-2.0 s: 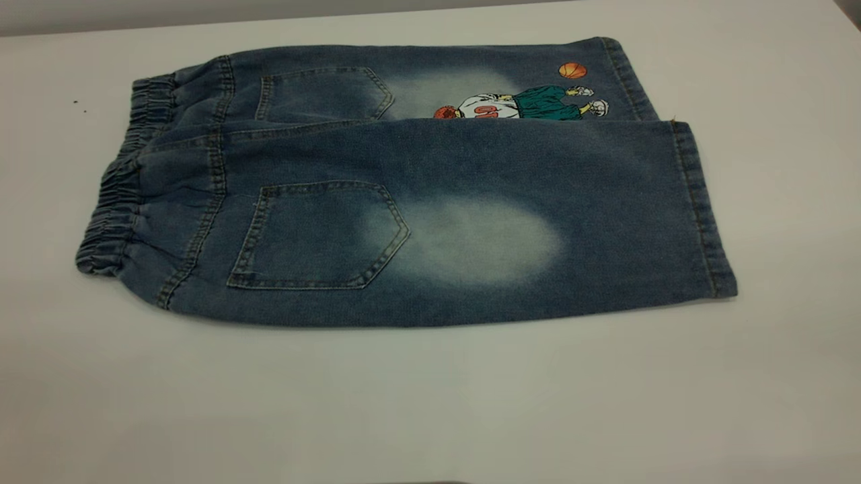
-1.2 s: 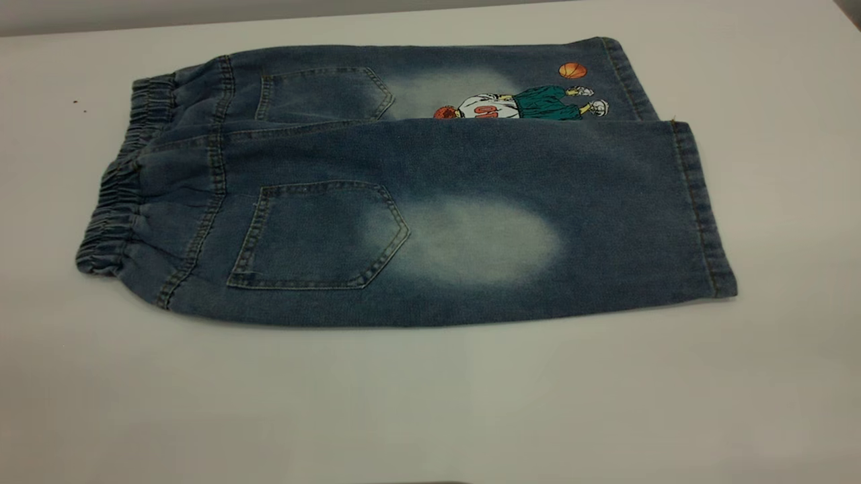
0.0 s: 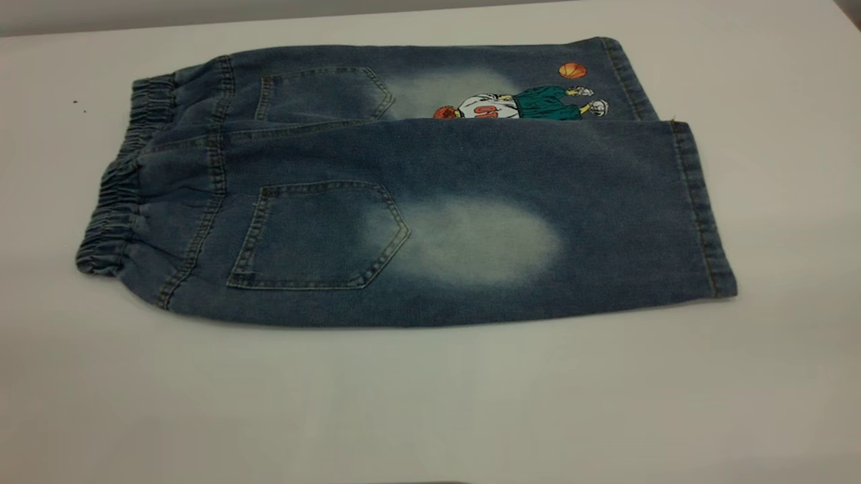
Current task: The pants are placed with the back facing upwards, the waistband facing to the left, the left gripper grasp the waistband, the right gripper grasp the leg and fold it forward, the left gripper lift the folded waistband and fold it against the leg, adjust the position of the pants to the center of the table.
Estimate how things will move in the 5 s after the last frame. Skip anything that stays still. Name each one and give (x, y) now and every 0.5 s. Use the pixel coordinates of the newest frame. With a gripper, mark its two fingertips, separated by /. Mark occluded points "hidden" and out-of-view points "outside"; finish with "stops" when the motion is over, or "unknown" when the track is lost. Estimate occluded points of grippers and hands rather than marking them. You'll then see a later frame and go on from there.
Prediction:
blue denim pants: (414, 188) (414, 188) (414, 188) (414, 188) (414, 188) (411, 188) (407, 188) (404, 189) (404, 190) (402, 186) (398, 179)
left gripper: outside outside (0, 218)/(42, 202) (24, 239)/(83, 223) (79, 266)/(122, 253) (108, 260)/(122, 249) (97, 231)/(105, 222) (89, 226)/(97, 218) (86, 231)/(95, 223) stops
right gripper: outside outside outside outside outside outside outside (693, 323)/(674, 298) (680, 339)/(667, 309) (674, 338)/(662, 311) (670, 313)/(659, 296)

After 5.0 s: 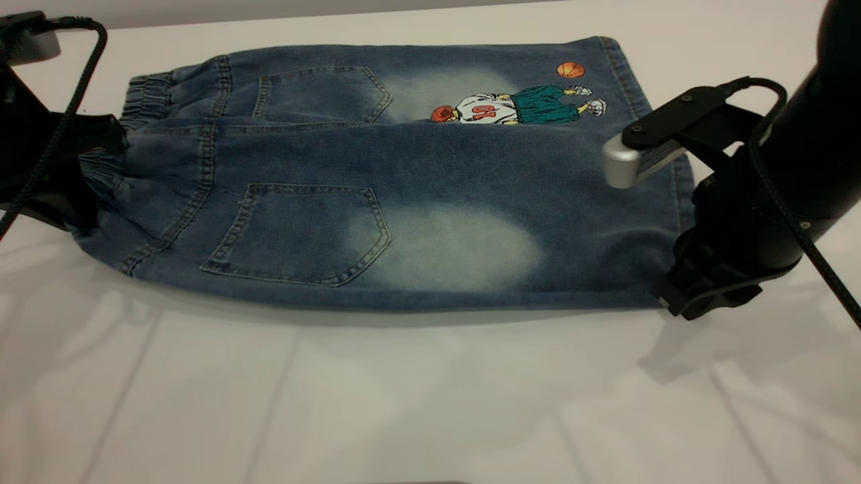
blue denim pants: (398, 179) (362, 165) (404, 104) (404, 98) (404, 93) (401, 90) (388, 95) (378, 99) (376, 97) (375, 97) (382, 96)
left gripper: (86, 233)/(94, 225) (72, 194)/(81, 186) (61, 83)/(71, 75) (73, 86)/(112, 69) (85, 89)/(153, 62) (93, 91)/(182, 57) (82, 89)/(165, 57) (77, 77)/(151, 50) (97, 27)/(155, 11) (61, 47)/(112, 35) (95, 103)/(140, 93)
right gripper: (670, 311)/(659, 294) (632, 166)/(622, 155) (713, 30)/(704, 21) (717, 32)/(708, 24) (722, 34)/(712, 26) (722, 34)/(709, 26) (705, 25)/(674, 15) (680, 21)/(634, 10) (625, 41)/(574, 32) (530, 31)/(472, 31) (460, 37)/(398, 42)

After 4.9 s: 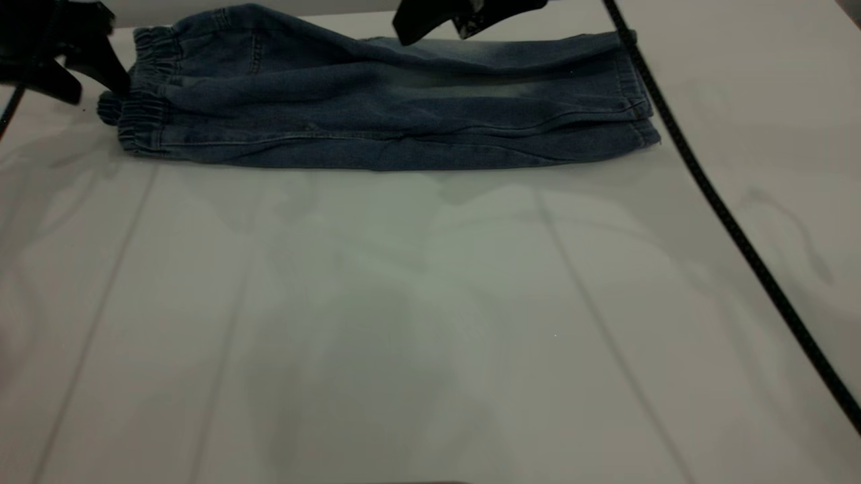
blue denim pants: (375, 97) (405, 92) (422, 89) (393, 98) (372, 105) (364, 109) (357, 113) (349, 132) (341, 140) (370, 141) (388, 160)
left gripper: (75, 101)/(125, 93) (156, 110)/(189, 94) (182, 95)/(191, 89) outside outside outside outside outside outside outside (475, 89)/(488, 82)
right gripper: (464, 36)/(402, 42) (449, 38)/(384, 43) (455, 59)/(418, 66) (408, 131)/(385, 127) (396, 178)/(382, 167) (437, 187)/(426, 176) (479, 195)/(470, 184) (425, 198)/(416, 188) outside outside outside

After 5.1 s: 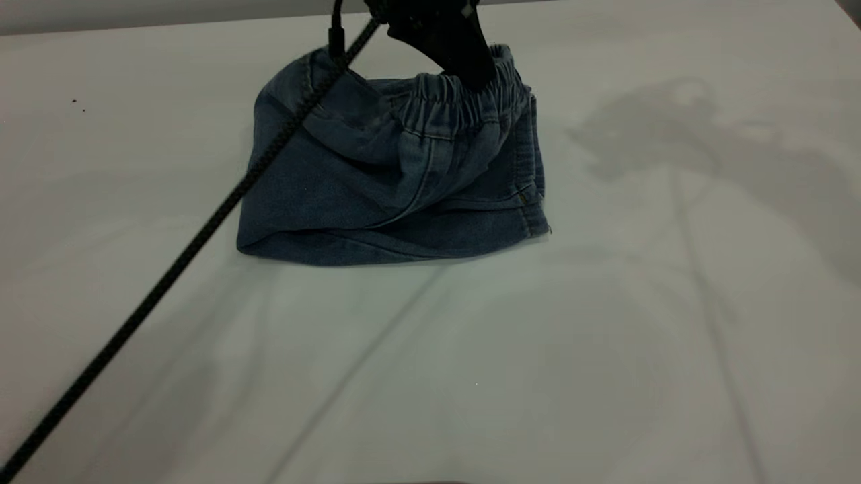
blue denim pants: (390, 164) (396, 164) (398, 164) (407, 168) (449, 163) stops
left gripper: (475, 89)/(488, 82) outside (343, 129)/(397, 148) (381, 164)/(429, 185) (414, 166)/(465, 190) (381, 157)/(443, 179) outside outside outside outside outside

